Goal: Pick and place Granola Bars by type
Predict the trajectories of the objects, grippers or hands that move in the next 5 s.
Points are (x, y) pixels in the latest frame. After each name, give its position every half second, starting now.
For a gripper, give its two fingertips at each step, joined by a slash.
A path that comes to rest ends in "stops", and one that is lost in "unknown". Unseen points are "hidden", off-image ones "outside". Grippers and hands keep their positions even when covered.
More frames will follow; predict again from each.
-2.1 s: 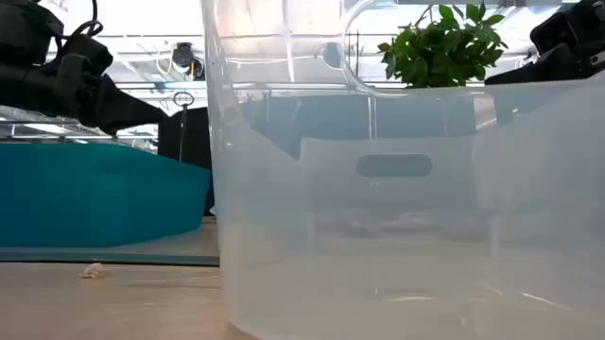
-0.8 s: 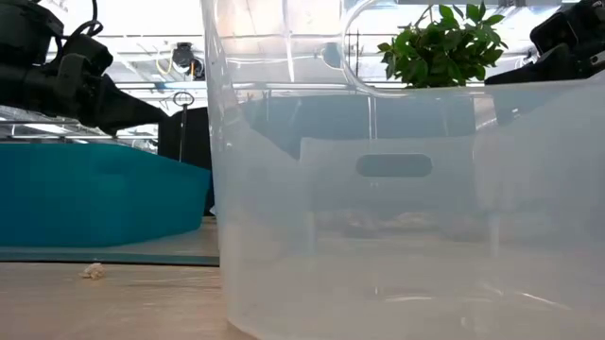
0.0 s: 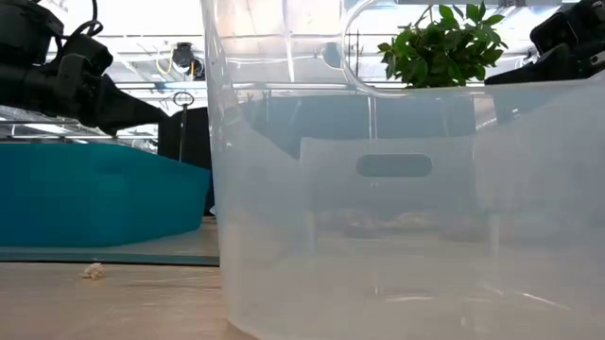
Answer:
robot's right gripper: (484, 120)/(484, 120) (484, 120)/(484, 120) (484, 120)/(484, 120) (484, 120)/(484, 120) (484, 120)/(484, 120) (481, 94)/(481, 94) (478, 115)/(478, 115) (503, 173)/(503, 173) (533, 215)/(528, 215) (543, 221)/(521, 222) (538, 232)/(526, 231)

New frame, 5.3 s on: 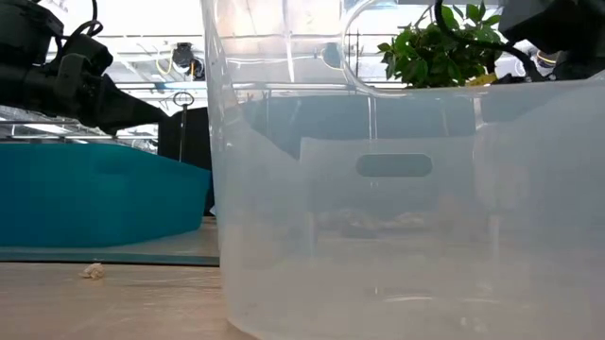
brown-wrapped granola bar: hidden hidden (346, 55) (328, 45) stops
robot's left gripper: (163, 117)/(161, 113) (163, 117)/(161, 113) (166, 92)/(164, 87) (165, 67)/(159, 59) (226, 60)/(221, 54) (282, 23)/(274, 20) (294, 7)/outside (313, 14)/(309, 6) (321, 11)/(318, 5) (319, 8)/(316, 2) (317, 8)/(317, 8)
robot's right gripper: (523, 228)/(522, 228) (440, 156)/(440, 156) (367, 102)/(367, 102) (342, 92)/(342, 92) (336, 89)/(336, 89) (336, 86)/(336, 86) (337, 86)/(337, 86) (337, 84)/(337, 84) (338, 89)/(338, 89) stops

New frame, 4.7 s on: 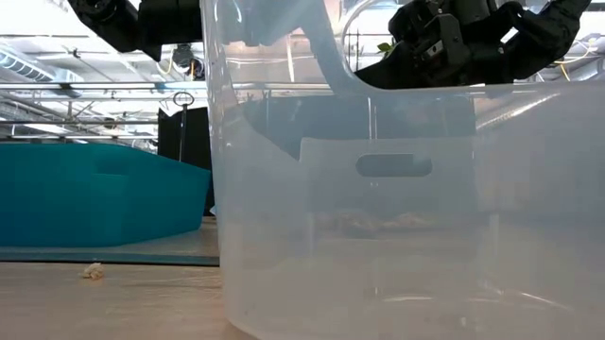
brown-wrapped granola bar: (327, 41) (327, 41) (314, 46) (251, 69) (174, 112) (146, 130) (130, 142) (114, 159) hidden hidden hidden
robot's left gripper: (318, 10)/(316, 7) (316, 6)/(316, 6) (314, 7)/(314, 7) (249, 42)/(249, 42) (171, 86)/(171, 86) (146, 110)/(146, 110) (134, 115)/(135, 115) (117, 131)/(117, 131) (118, 135)/(122, 135) (159, 116)/(167, 109) (198, 22)/(182, 11)
robot's right gripper: (339, 92)/(339, 92) (339, 91)/(338, 91) (345, 86)/(337, 97) (378, 69)/(369, 84) (386, 73)/(377, 87) (395, 74)/(385, 86) (428, 88)/(421, 95) (439, 89)/(433, 97) stops

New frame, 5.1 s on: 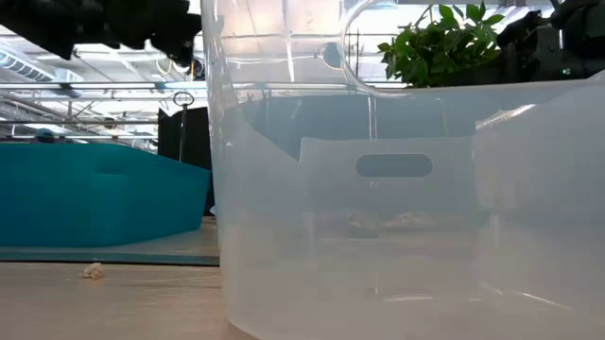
robot's left gripper: (209, 19)/(192, 7) (230, 22)/(217, 13) (231, 25)/(219, 15) (231, 25)/(219, 15) (231, 25)/(219, 17) (231, 26)/(219, 17) (233, 26)/(221, 18) (241, 22)/(233, 15) (287, 20)/(280, 11) (344, 13)/(338, 2) (355, 19)/(353, 8)
robot's right gripper: (442, 87)/(434, 98) (491, 50)/(467, 73) outside/(601, 188) outside outside (593, 257)/(590, 257) (422, 88)/(422, 88) (356, 38)/(356, 38) (350, 25)/(350, 25) stops

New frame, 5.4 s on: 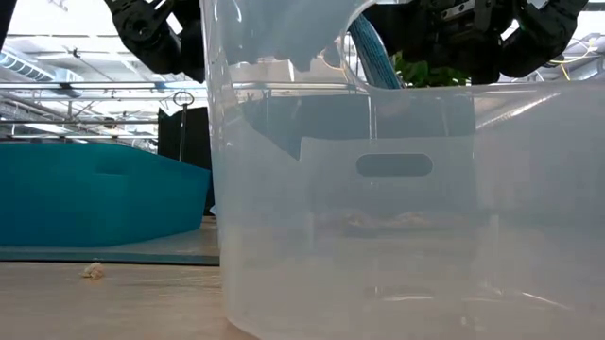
blue-wrapped granola bar: (372, 53) (368, 53) (356, 50) (302, 46) (241, 46) (202, 53) (172, 81) (130, 83) (122, 71) (130, 132) hidden
robot's left gripper: (355, 21)/(353, 10) (352, 8)/(352, 8) outside outside (219, 5)/(219, 5) (193, 16)/(193, 16) (167, 47)/(167, 47) (131, 50)/(131, 50) (131, 38)/(131, 38) (143, 112)/(143, 112) (148, 157)/(148, 157)
robot's right gripper: (350, 24)/(350, 24) (351, 23)/(351, 23) (382, 18)/(362, 34) (419, 68)/(409, 78) (437, 93)/(433, 101) (443, 114)/(439, 119) (446, 124)/(442, 127) stops

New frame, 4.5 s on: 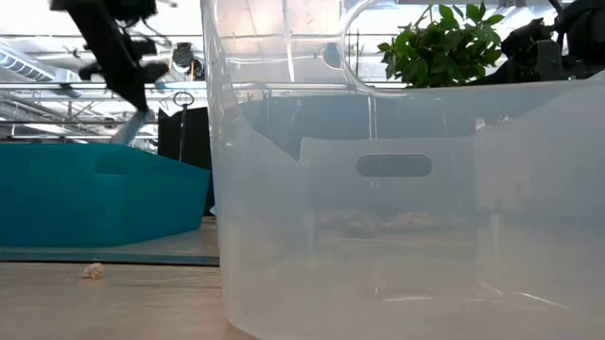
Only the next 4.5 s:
robot's left gripper: (143, 112)/(143, 112) (148, 157)/(148, 157) (158, 177)/(158, 177) (142, 176)/(142, 176) (137, 163)/(137, 163) (147, 180)/(147, 180) (156, 184)/(156, 184) (155, 183)/(157, 184) (160, 177)/(169, 179) (193, 120)/(198, 116)

